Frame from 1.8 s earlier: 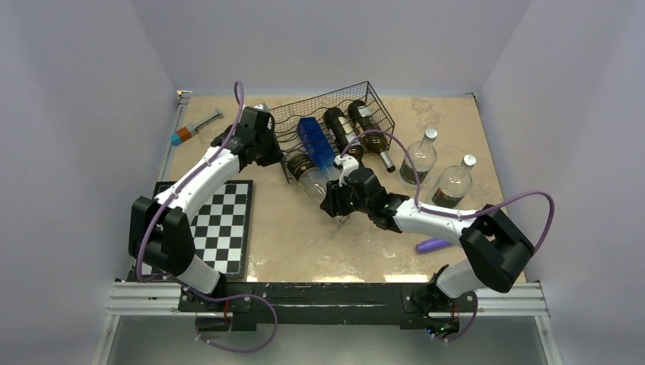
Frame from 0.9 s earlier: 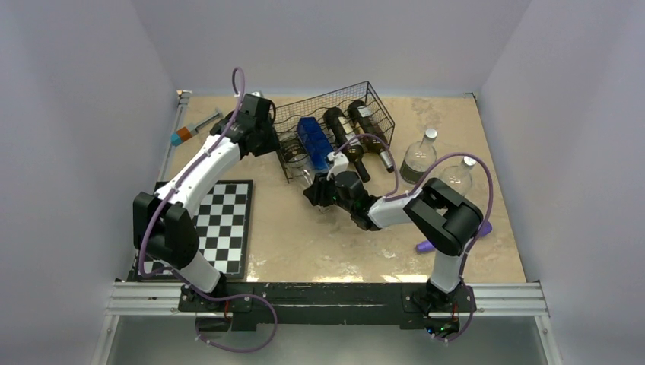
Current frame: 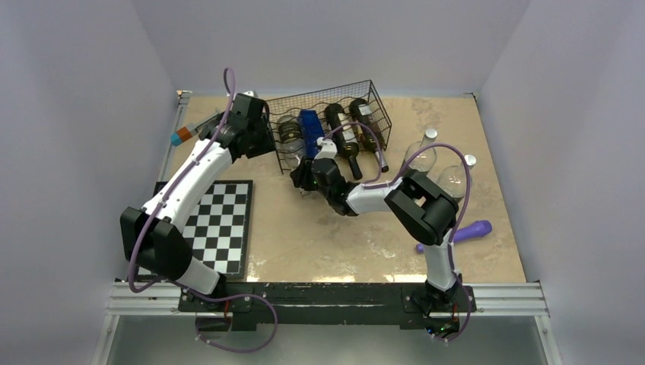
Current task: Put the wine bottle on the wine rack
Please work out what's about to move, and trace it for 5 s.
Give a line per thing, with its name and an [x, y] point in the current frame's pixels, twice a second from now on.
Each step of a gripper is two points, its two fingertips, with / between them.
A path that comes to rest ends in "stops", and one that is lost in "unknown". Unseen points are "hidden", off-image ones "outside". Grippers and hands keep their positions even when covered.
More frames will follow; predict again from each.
wide clear bottle with dark label: [418, 160] [418, 160] [418, 160] [418, 160] [418, 160] [418, 160] [418, 160] [418, 160] [418, 161] [414, 165] [399, 188]
robot's left gripper: [264, 151]/[274, 148] [262, 154]/[273, 151] [261, 156]/[271, 153] [261, 156]/[271, 153] [254, 152]/[267, 148] [234, 136]/[266, 130] [241, 125]/[273, 124] [245, 125]/[276, 125] [243, 126]/[275, 126] [252, 134]/[282, 135] [270, 148]/[295, 152]
robot's right gripper: [293, 173]/[303, 173] [285, 171]/[295, 172] [282, 165]/[293, 168] [281, 160]/[299, 167] [280, 146]/[303, 153] [338, 114]/[372, 116] [414, 130]/[448, 136] [417, 144]/[442, 151] [421, 147]/[431, 150] [417, 153]/[428, 155] [399, 170]/[411, 170]

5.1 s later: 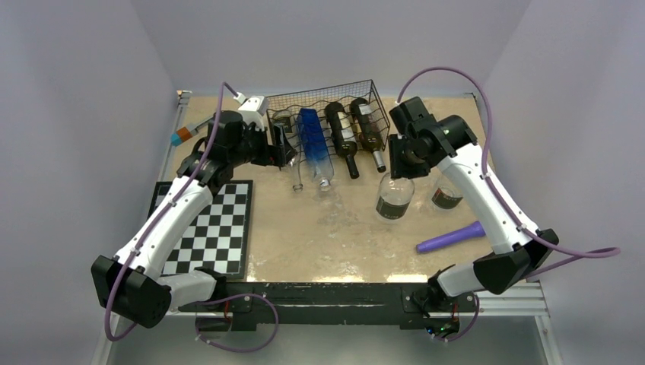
wide clear bottle with dark label: [396, 193] [349, 204] [311, 199] [306, 202] [304, 210] [303, 214] [300, 211] [296, 210] [292, 209] [291, 206] [304, 212]
robot's left gripper: [271, 148]/[296, 152] [274, 159]/[298, 163] [268, 175]/[291, 179] [263, 190]/[285, 186] [259, 199]/[282, 192] [258, 200]/[280, 193] [254, 199]/[277, 192] [243, 193]/[266, 184] [241, 192]/[265, 183] [241, 190]/[265, 182] [237, 188]/[261, 179]
robot's right gripper: [395, 177]/[407, 176] [350, 189]/[360, 187] [322, 186]/[330, 184] [318, 191]/[325, 187] [319, 218]/[325, 211] [332, 235]/[338, 228] [333, 241]/[339, 233] [325, 238]/[334, 227] [317, 234]/[325, 225] [314, 231]/[320, 224] [331, 237]/[336, 229]

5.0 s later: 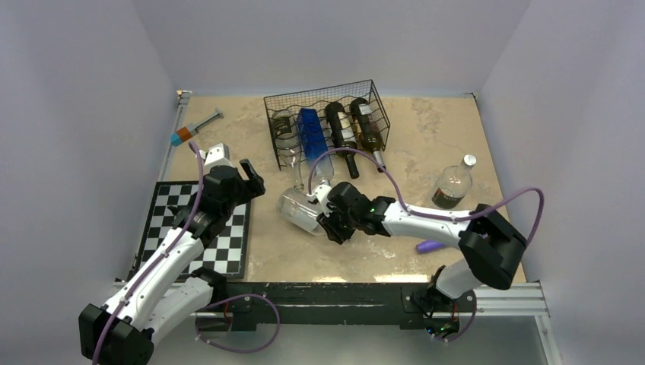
wide clear bottle with dark label: [303, 213] [312, 199] [333, 159] [356, 114] [361, 106] [364, 103] stops
robot's left gripper: [237, 188]/[261, 179] [233, 188]/[257, 178] [237, 185]/[262, 178] [251, 180]/[277, 178] [256, 178]/[282, 178] [256, 178]/[282, 178] [256, 177]/[282, 178] [261, 165]/[287, 171] [264, 162]/[289, 168] stops
robot's right gripper: [330, 237]/[335, 229] [341, 229]/[347, 221] [353, 167]/[362, 162] [365, 140]/[374, 137] [371, 125]/[380, 122] [370, 128]/[379, 125] [363, 106]/[391, 99] [415, 117]/[450, 119] [458, 148]/[492, 160] [452, 165]/[474, 173] [457, 164]/[468, 169]

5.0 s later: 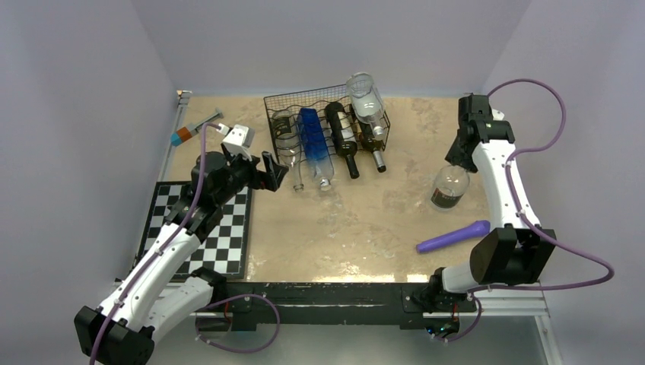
wide clear bottle with dark label: [450, 185] [407, 190] [358, 197] [321, 192] [317, 196] [317, 197] [317, 205] [312, 212] [306, 214] stops
robot's left gripper: [261, 159]/[287, 167] [266, 161]/[291, 169] [271, 162]/[295, 170] [299, 188]/[317, 202] [294, 194]/[313, 209] [287, 198]/[307, 212] [278, 200]/[300, 214] [267, 185]/[294, 193] [261, 180]/[289, 186] stops
robot's right gripper: [456, 165]/[467, 169] [417, 170]/[428, 174] [363, 177]/[373, 179] [333, 169]/[342, 171] [328, 179]/[335, 180] [337, 194]/[344, 191] [338, 217]/[345, 210] [343, 238]/[349, 231] [339, 245]/[345, 238] [333, 243]/[341, 233] [330, 237]/[339, 227]

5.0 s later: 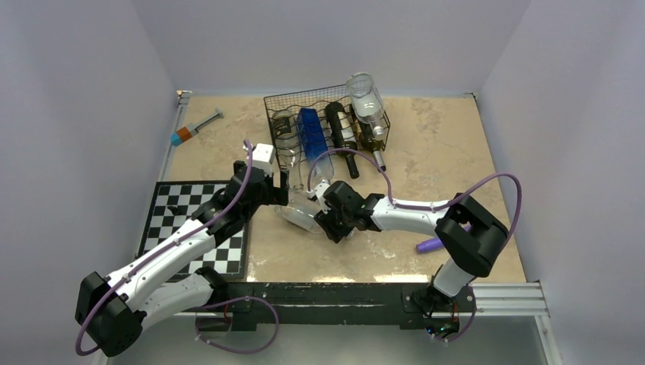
wide clear bottle with dark label: [301, 212] [301, 210] [308, 207] [313, 187] [327, 136] [344, 111] [338, 111] stops
robot's left gripper: [258, 179]/[287, 185] [257, 179]/[286, 185] [250, 177]/[281, 181] [242, 173]/[274, 175] [233, 169]/[266, 169] [230, 166]/[263, 165] [229, 164]/[262, 164] [229, 162]/[262, 162] [240, 157]/[273, 159] [242, 151]/[276, 156] [229, 145]/[265, 151]
robot's right gripper: [330, 237]/[339, 227] [326, 236]/[332, 228] [337, 235]/[343, 228] [340, 218]/[346, 210] [345, 166]/[354, 160] [356, 142]/[366, 139] [346, 139]/[355, 136] [342, 131]/[352, 129] [340, 128]/[368, 122] [385, 101]/[422, 100] [436, 140]/[479, 137]

